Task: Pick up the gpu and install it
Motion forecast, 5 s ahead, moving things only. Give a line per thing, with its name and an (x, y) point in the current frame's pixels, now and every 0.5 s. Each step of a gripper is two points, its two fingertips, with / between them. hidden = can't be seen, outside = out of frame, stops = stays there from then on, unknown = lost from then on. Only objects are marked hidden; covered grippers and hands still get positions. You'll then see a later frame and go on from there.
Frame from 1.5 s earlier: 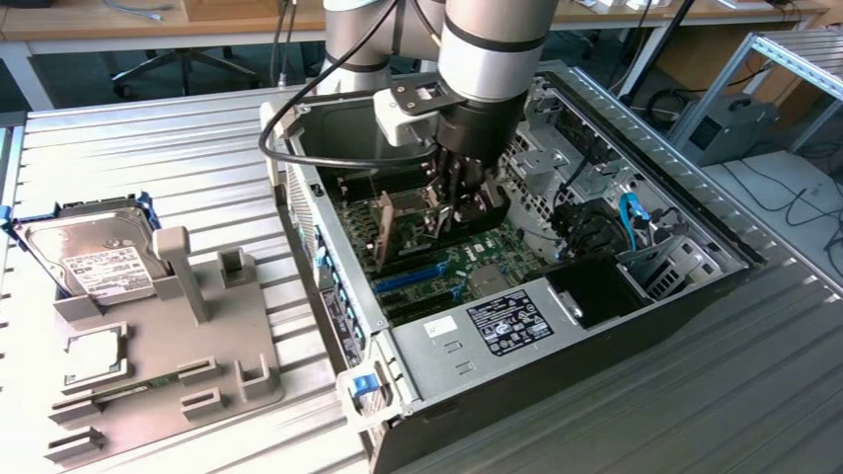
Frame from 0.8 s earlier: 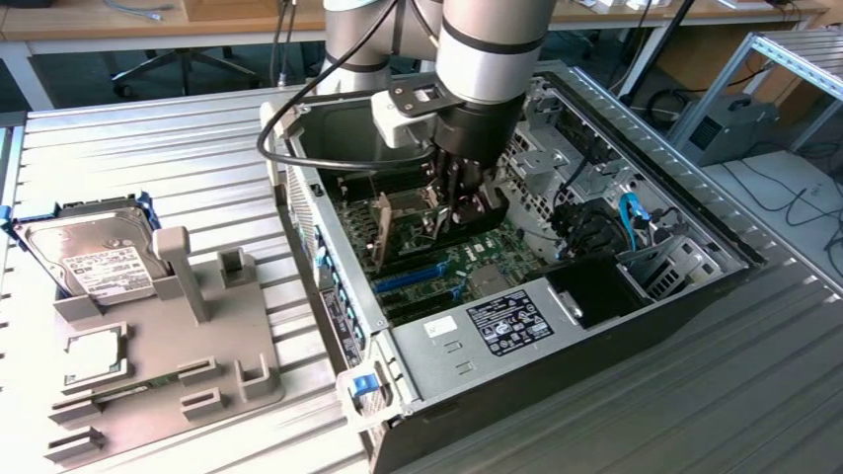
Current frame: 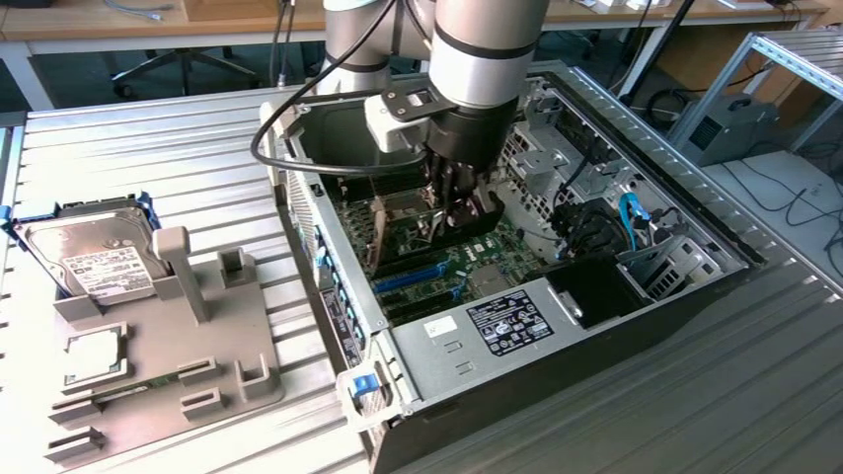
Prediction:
black graphics card: (435, 234) (432, 237) (429, 239) (427, 241) (424, 243) (422, 246) (419, 250) (417, 252) stops
gripper: (442, 219)/(449, 230) (440, 222)/(446, 233) (435, 225)/(442, 236) (431, 228)/(437, 239) (428, 231)/(434, 242) (426, 234)/(432, 245) (423, 237)/(429, 248) (420, 241)/(426, 252) (418, 243)/(424, 254) (416, 246)/(422, 257) (413, 248)/(419, 260)

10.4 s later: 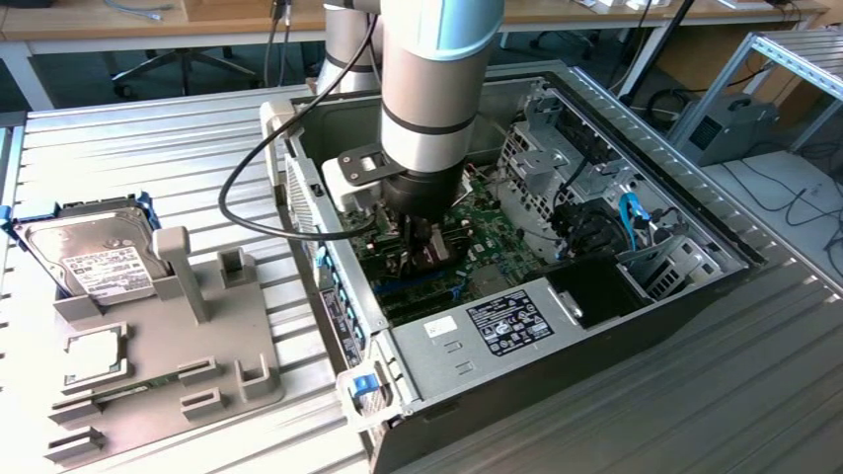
gripper: (409, 258)/(414, 269) (408, 259)/(414, 269) (408, 259)/(414, 270) (407, 256)/(415, 272) (406, 254)/(416, 274) (408, 247)/(419, 267) (410, 236)/(421, 257) (411, 230)/(422, 250) (423, 235)/(426, 241) (437, 234)/(438, 234) (444, 232)/(444, 233)

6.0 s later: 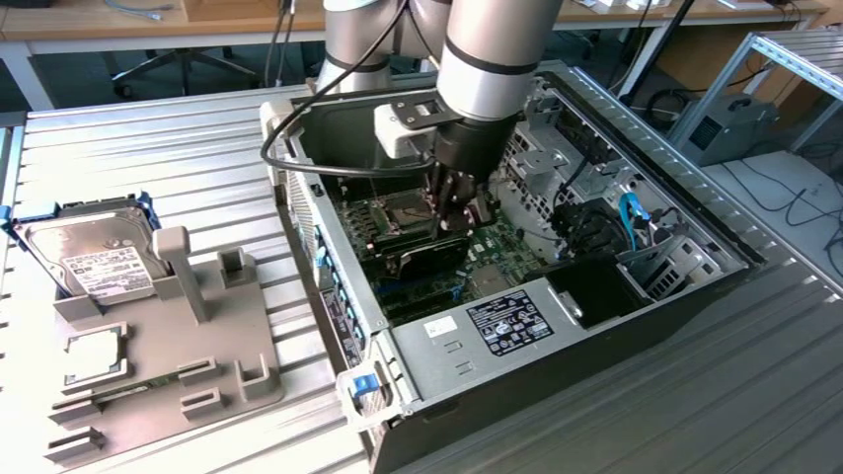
gripper: (444, 232)/(444, 233) (434, 238)/(434, 239) (429, 242)/(429, 242) (420, 244)/(420, 245) (407, 247)/(407, 248) (401, 251)/(401, 252) (397, 254)/(397, 254) stops

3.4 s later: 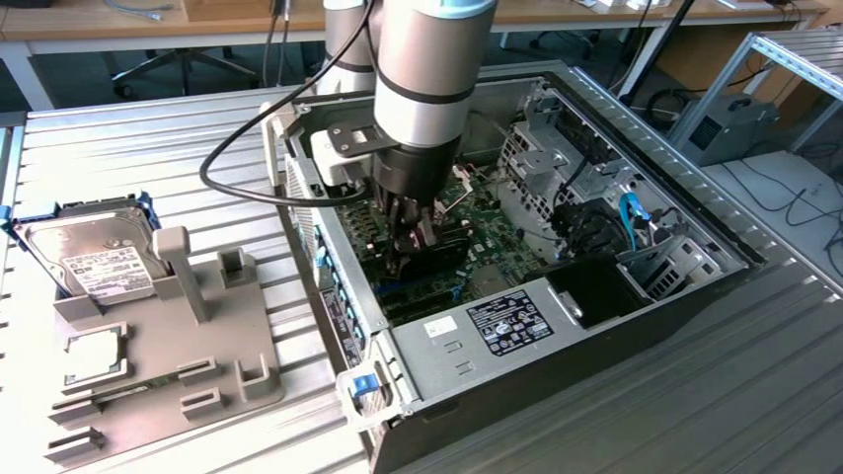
gripper: (396, 254)/(396, 254) (395, 252)/(395, 252) (394, 255)/(394, 255) (393, 256)/(394, 257) (395, 247)/(395, 247) (398, 243)/(399, 243) (423, 235)/(423, 236) (433, 231)/(433, 231) (436, 226)/(436, 226) (439, 218)/(440, 219) (444, 213)/(445, 214)

